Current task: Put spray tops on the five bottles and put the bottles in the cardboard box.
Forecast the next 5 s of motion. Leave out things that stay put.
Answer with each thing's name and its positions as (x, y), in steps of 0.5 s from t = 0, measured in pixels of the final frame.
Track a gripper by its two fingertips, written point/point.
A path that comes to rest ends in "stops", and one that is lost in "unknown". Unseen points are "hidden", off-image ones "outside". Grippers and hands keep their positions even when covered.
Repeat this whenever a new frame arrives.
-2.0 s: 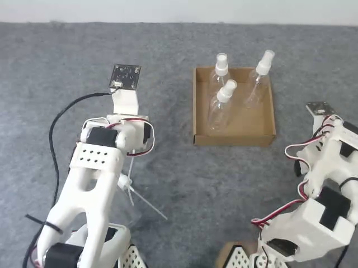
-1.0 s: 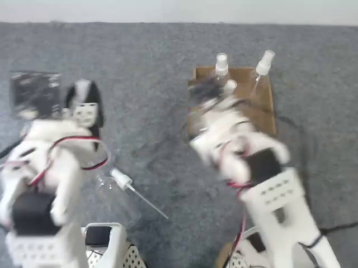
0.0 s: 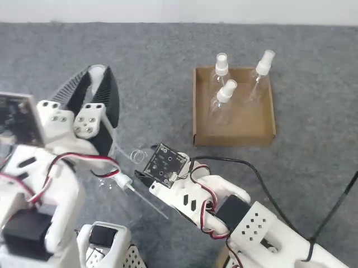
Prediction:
white spray top with tube: (105, 102) (127, 103) (143, 114) (148, 122) (150, 128) (151, 134) (152, 136) (151, 132) (152, 108) (152, 87) (163, 97)
clear plastic bottle: (149, 166) (151, 165) (157, 158) (162, 152) (164, 152) (164, 152) (164, 153) (164, 151) (163, 130) (162, 111) (171, 120)
left gripper: (89, 67)/(109, 66) (117, 73)/(134, 72) (134, 88)/(150, 88) (138, 97)/(154, 97) (132, 98)/(145, 98) (123, 98)/(131, 98) (144, 107)/(149, 108) (108, 103)/(114, 105) (127, 116)/(147, 124) (146, 128)/(178, 143) (147, 128)/(180, 141)
right gripper: (135, 171)/(153, 146) (137, 169)/(155, 144) (142, 160)/(161, 137) (145, 153)/(166, 132) (145, 151)/(166, 132) (144, 149)/(166, 131) (145, 152)/(166, 133) (145, 148)/(166, 131) (145, 128)/(169, 113) (145, 109)/(171, 98) (152, 116)/(178, 104)

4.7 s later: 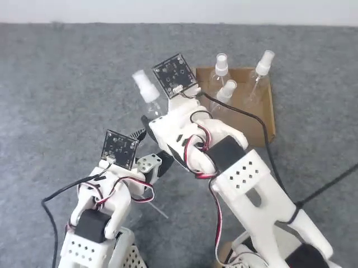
white spray top with tube: (150, 93) (174, 100) (244, 86) (264, 75) (258, 85) (257, 89) hidden hidden hidden (256, 100) (257, 97)
clear plastic bottle: (161, 117) (180, 122) (241, 110) (258, 101) (253, 105) (252, 107) hidden hidden (250, 114) stops
left gripper: (147, 128)/(180, 141) (147, 127)/(180, 141) (147, 128)/(181, 141) (147, 128)/(181, 141) (147, 128)/(181, 141) (147, 128)/(181, 141) (147, 128)/(181, 141) (147, 128)/(181, 141) (147, 128)/(181, 141) (133, 125)/(163, 132) (90, 133)/(110, 135)
right gripper: (143, 116)/(168, 103) (159, 116)/(188, 105) (226, 100)/(253, 97) (246, 91)/(271, 91) (242, 98)/(266, 98) (241, 100)/(265, 100) (241, 103)/(274, 102) (242, 100)/(276, 99) (245, 91)/(279, 90) (250, 81)/(285, 80) (237, 96)/(270, 92)

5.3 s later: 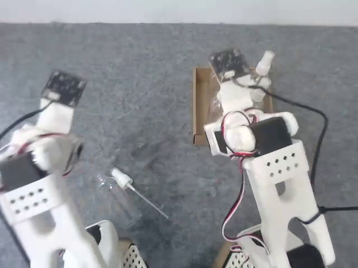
white spray top with tube: (134, 190) (134, 190) (147, 177) (156, 155) (156, 156) (156, 156) (156, 156) (156, 156) (156, 156) hidden hidden
clear plastic bottle: (119, 202) (119, 202) (128, 194) (142, 175) (125, 197) (125, 202) (139, 195) (151, 188) (153, 188) (138, 195) (132, 198)
left gripper: (63, 148)/(75, 153) (78, 198)/(87, 205) (107, 185)/(114, 190) (134, 171)/(141, 175) (89, 163)/(97, 167) (53, 187)/(60, 191) (101, 179)/(108, 183) (120, 172)/(128, 176) (104, 166)/(112, 169) (47, 161)/(55, 164) (20, 161)/(29, 163)
right gripper: (218, 120)/(246, 112) (235, 157)/(258, 150) (245, 166)/(271, 157) (246, 167)/(273, 158) (244, 166)/(271, 156) (205, 157)/(226, 142) (202, 152)/(223, 136) (197, 154)/(217, 138) (177, 159)/(196, 142) (136, 167)/(156, 148) (119, 175)/(140, 156)

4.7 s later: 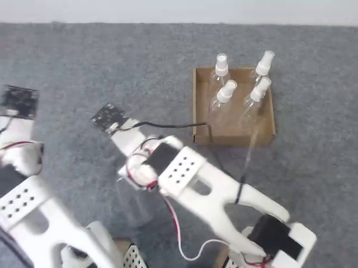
white spray top with tube: hidden hidden hidden (156, 156) (156, 156) hidden hidden (156, 156) (156, 154) (152, 155) (142, 161)
clear plastic bottle: (132, 198) (132, 198) (131, 198) (131, 198) (139, 190) (151, 181) hidden hidden hidden hidden hidden
left gripper: (23, 159)/(32, 161) (18, 161)/(27, 164) (17, 162)/(26, 164) (17, 162)/(26, 164) (18, 163)/(28, 165) (39, 160)/(55, 162) (86, 149)/(114, 150) (117, 143)/(150, 144) (126, 148)/(149, 146) (127, 149)/(145, 143) (126, 149)/(142, 146)
right gripper: (120, 170)/(140, 151) (119, 178)/(140, 159) (115, 191)/(137, 172) (115, 200)/(135, 182) (124, 190)/(142, 175) (167, 171)/(185, 159) (251, 160)/(272, 157) (312, 161)/(334, 165) (314, 171)/(335, 176) (314, 172)/(335, 177) (312, 174)/(333, 180)

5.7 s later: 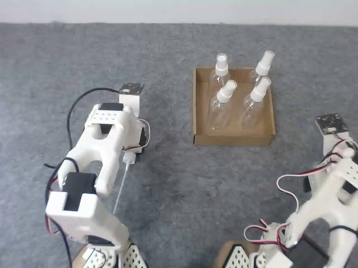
white spray top with tube: (126, 170) (126, 170) (126, 170) (127, 165) (128, 162) (128, 165) (128, 166) (128, 166) (128, 166) (128, 166) (129, 142)
clear plastic bottle: hidden hidden hidden hidden hidden (347, 202) (345, 195) (343, 188) (340, 186) (338, 186) hidden
left gripper: (125, 149)/(138, 151) (126, 149)/(139, 151) (126, 149)/(139, 151) (126, 142)/(140, 144) (126, 136)/(141, 138) (128, 134)/(143, 135) (129, 133)/(144, 134) (129, 133)/(144, 134) (129, 133)/(144, 134) (129, 133)/(144, 134) (126, 116)/(141, 118)
right gripper: (309, 178)/(331, 183) (309, 178)/(331, 183) (309, 178)/(331, 183) (313, 173)/(334, 179) (320, 170)/(341, 176) (329, 170)/(349, 177) (327, 168)/(347, 175) (322, 166)/(342, 173) (318, 163)/(338, 170) (315, 164)/(334, 171) (308, 150)/(329, 155)

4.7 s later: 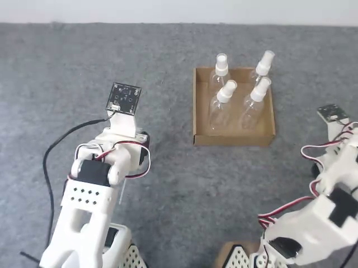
white spray top with tube: (128, 166) (125, 131) (106, 117) (101, 111) (112, 95) (138, 110) (143, 119) (151, 130) (154, 132) (156, 133) (162, 127)
clear plastic bottle: (338, 187) hidden (186, 136) (149, 162) (153, 160) (154, 160) (161, 152) (165, 150) (166, 151) (166, 152) (170, 147)
left gripper: (129, 133)/(144, 134) (119, 106)/(136, 107) (94, 86)/(116, 85) (86, 79)/(108, 77) (97, 68)/(118, 65) (126, 85)/(146, 85) (132, 94)/(149, 95) (133, 92)/(154, 94) (128, 95)/(149, 96) (121, 99)/(143, 99) (100, 114)/(120, 113)
right gripper: (314, 166)/(333, 173) (280, 141)/(302, 141) (173, 136)/(192, 118) (137, 167)/(152, 144) (133, 157)/(148, 139) (133, 157)/(148, 139) (139, 151)/(153, 130) (141, 146)/(158, 124) (141, 144)/(160, 125) (142, 143)/(162, 127) (148, 138)/(169, 122)

